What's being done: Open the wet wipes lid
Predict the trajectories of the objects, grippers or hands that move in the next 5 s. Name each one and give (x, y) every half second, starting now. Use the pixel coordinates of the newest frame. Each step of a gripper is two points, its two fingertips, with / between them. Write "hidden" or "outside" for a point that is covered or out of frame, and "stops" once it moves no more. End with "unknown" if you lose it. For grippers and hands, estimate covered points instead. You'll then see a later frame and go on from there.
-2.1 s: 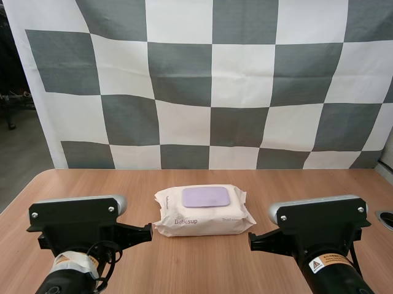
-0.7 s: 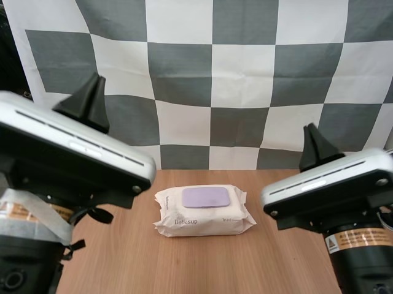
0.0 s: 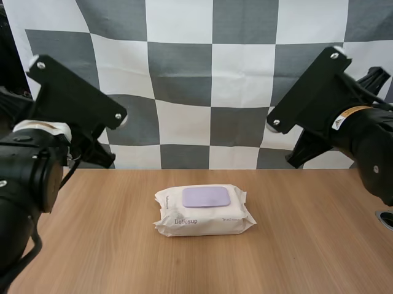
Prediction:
robot's left gripper: (74, 116)/(74, 116) (119, 207)/(119, 207) (146, 230)/(146, 230) (155, 203)/(166, 210) (166, 218)/(175, 227) (167, 216)/(176, 224) (171, 218)/(173, 220) stops
robot's right gripper: (304, 122)/(304, 122) (270, 166)/(270, 166) (258, 176)/(258, 176) (244, 182)/(250, 170) (238, 180)/(246, 167) (228, 200)/(233, 187) (208, 226)/(210, 212) (213, 223)/(215, 210) (212, 220)/(215, 207) (206, 218)/(208, 205) (209, 219)/(211, 206)

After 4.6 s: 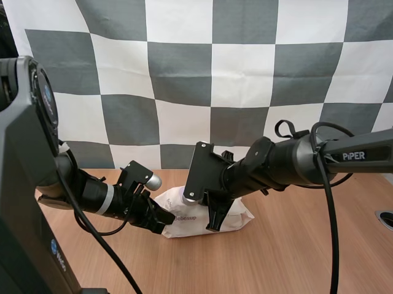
purple wipes lid: (203, 194) (202, 192) (201, 190) (196, 179) (193, 173) stops
robot's left gripper: (172, 220)/(172, 220) (172, 220)/(172, 220) (172, 221)/(172, 221) (173, 226)/(173, 226) (171, 226)/(172, 226) (169, 226)/(169, 226) (152, 191)/(166, 205) (100, 130)/(101, 130) (106, 149)/(106, 149) (116, 198)/(116, 198) (104, 214)/(104, 214)
robot's right gripper: (206, 217)/(209, 205) (209, 219)/(211, 207) (210, 209)/(210, 208) (208, 179)/(208, 179) (203, 185)/(203, 185) (203, 188)/(203, 188) (195, 164)/(203, 152) (247, 122)/(247, 122) (264, 95)/(265, 95) (276, 169)/(276, 169) (271, 216)/(271, 216)

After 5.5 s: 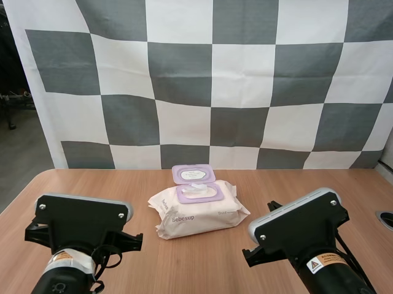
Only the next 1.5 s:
robot's left gripper: (104, 209)/(104, 209) (119, 205)/(119, 205) (121, 205)/(121, 205) (119, 201)/(119, 201)
robot's right gripper: (272, 215)/(272, 215) (263, 216)/(263, 216) (264, 216)/(264, 216) (277, 209)/(277, 209)

